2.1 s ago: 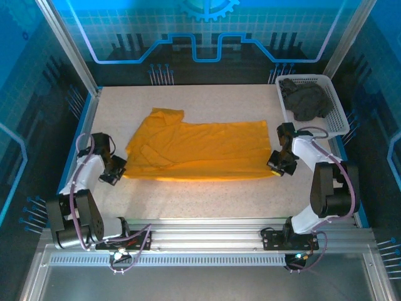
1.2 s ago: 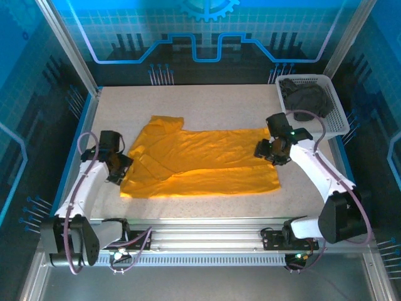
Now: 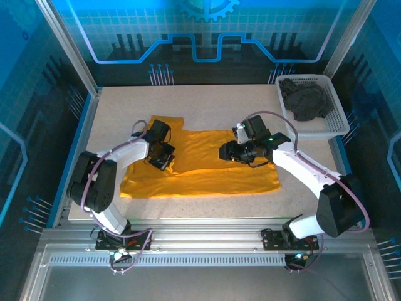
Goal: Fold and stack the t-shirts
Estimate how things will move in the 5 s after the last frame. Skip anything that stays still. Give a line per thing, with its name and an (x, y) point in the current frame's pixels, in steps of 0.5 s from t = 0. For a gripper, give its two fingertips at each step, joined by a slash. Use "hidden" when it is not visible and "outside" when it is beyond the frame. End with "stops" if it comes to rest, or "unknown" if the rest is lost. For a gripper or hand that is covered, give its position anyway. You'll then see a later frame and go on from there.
orange t-shirt: (197, 161) (197, 161) (194, 162) (192, 163) (189, 164) (186, 166) stops
robot's left gripper: (171, 162)/(171, 162) (178, 156)/(178, 156) (173, 155)/(183, 148) (145, 183)/(149, 177) (133, 186)/(135, 180) (127, 148)/(131, 137) (135, 120)/(140, 113) (142, 125)/(149, 119) (144, 125)/(145, 125) (144, 110)/(144, 110) (149, 122)/(149, 122)
robot's right gripper: (220, 156)/(229, 158) (222, 155)/(231, 158) (224, 157)/(233, 160) (244, 175)/(253, 178) (242, 185)/(251, 187) (230, 159)/(242, 160) (230, 132)/(241, 134) (231, 140)/(241, 143) (234, 138)/(243, 142) (244, 128)/(253, 130) (250, 132)/(259, 134)

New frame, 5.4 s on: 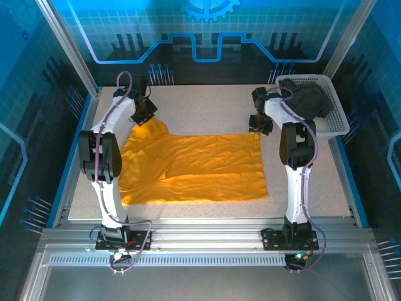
orange t-shirt: (185, 167) (186, 168) (186, 170) (187, 177) (187, 179) (187, 180) (187, 180) (187, 180) (189, 177) (191, 176) (193, 172)
robot's left gripper: (149, 118)/(150, 118) (148, 117)/(148, 117) (139, 126)/(139, 126) (126, 166)/(126, 166) (119, 180)/(119, 180) (119, 185)/(119, 185) (118, 174)/(125, 167) (119, 166)/(125, 157) (119, 158)/(123, 150) (121, 160)/(125, 153) (124, 158)/(124, 158)
robot's right gripper: (254, 133)/(261, 135) (255, 133)/(255, 134) (256, 133)/(257, 133) (260, 152)/(261, 152) (264, 161)/(264, 161) (265, 167)/(266, 167) (259, 160)/(267, 162) (246, 163)/(253, 164) (247, 156)/(254, 157) stops

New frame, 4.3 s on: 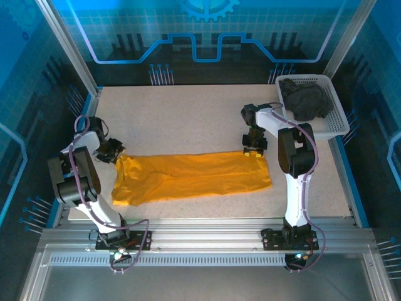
orange t-shirt: (190, 176) (192, 176) (194, 166) (194, 161) stops
robot's left gripper: (119, 159)/(122, 153) (123, 159)/(125, 156) (121, 149)/(121, 149) (118, 149)/(122, 142) (146, 157)/(152, 149) (154, 164)/(162, 158) (172, 176)/(179, 173) (155, 166)/(162, 161) (135, 175)/(141, 168) (136, 172)/(141, 167) (138, 168)/(138, 167)
robot's right gripper: (249, 155)/(256, 156) (250, 155)/(257, 156) (251, 145)/(258, 147) (243, 134)/(252, 136) (228, 126)/(237, 129) (220, 135)/(228, 139) (220, 135)/(228, 139) (221, 135)/(228, 138) (212, 142)/(220, 145) stops

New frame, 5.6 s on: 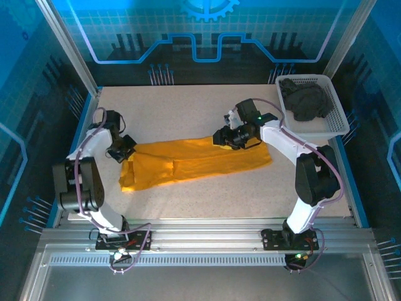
orange t-shirt: (194, 161) (194, 161) (194, 161) (204, 154) (215, 147) (217, 145) (217, 146) (214, 147) (207, 150) stops
robot's left gripper: (132, 155)/(132, 155) (121, 154)/(128, 149) (149, 168)/(153, 163) (167, 126)/(171, 121) (200, 103)/(204, 96) (193, 154)/(199, 147) (205, 205)/(215, 200) (209, 205)/(209, 204) (186, 209)/(186, 209) (186, 213)/(196, 205) (196, 213)/(203, 209)
robot's right gripper: (213, 144)/(221, 146) (233, 141)/(240, 143) (249, 143)/(255, 143) (252, 170)/(259, 170) (223, 181)/(231, 186) (253, 174)/(264, 178) (250, 193)/(259, 195) (248, 196)/(249, 196) (232, 201)/(233, 201) (233, 195)/(234, 195) (237, 201)/(238, 201)

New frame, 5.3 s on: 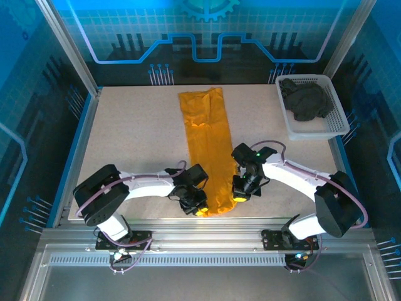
orange t-shirt: (209, 150) (208, 141) (208, 129) (207, 128) (207, 128) (207, 130) (208, 137) (208, 139) (207, 133) (207, 132) (184, 126)
robot's left gripper: (203, 213)/(205, 211) (201, 182)/(201, 182) (193, 140)/(193, 140) (189, 135)/(196, 127) (189, 174)/(196, 164) (195, 165)/(195, 164) (189, 183)/(189, 183) (190, 146)/(190, 145) (194, 108)/(198, 99) (199, 154)/(205, 144) (210, 151)/(212, 145)
robot's right gripper: (237, 199)/(237, 199) (236, 179)/(236, 179) (225, 133)/(225, 133) (219, 122)/(230, 127) (231, 154)/(241, 158) (230, 157)/(230, 158) (227, 181)/(228, 181) (225, 147)/(225, 147) (223, 109)/(231, 115) (235, 133)/(246, 139) (236, 150)/(246, 156)

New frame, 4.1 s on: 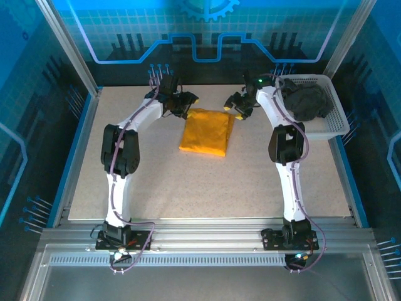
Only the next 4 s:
orange t-shirt: (207, 132) (207, 132) (179, 124) (151, 117) (133, 109) (135, 105) stops
robot's left gripper: (192, 113)/(197, 103) (203, 158)/(209, 147) (210, 146)/(210, 146) (151, 127)/(151, 127) (129, 122)/(129, 122) (139, 117)/(139, 115) (127, 124)/(133, 104) (109, 161)/(129, 149) (121, 144)/(142, 140)
robot's right gripper: (226, 110)/(235, 116) (235, 141)/(245, 147) (236, 149)/(246, 156) (236, 150)/(246, 156) (231, 147)/(240, 152) (220, 135)/(229, 140) (240, 123)/(257, 133) (267, 153)/(290, 155) (263, 142)/(284, 141)

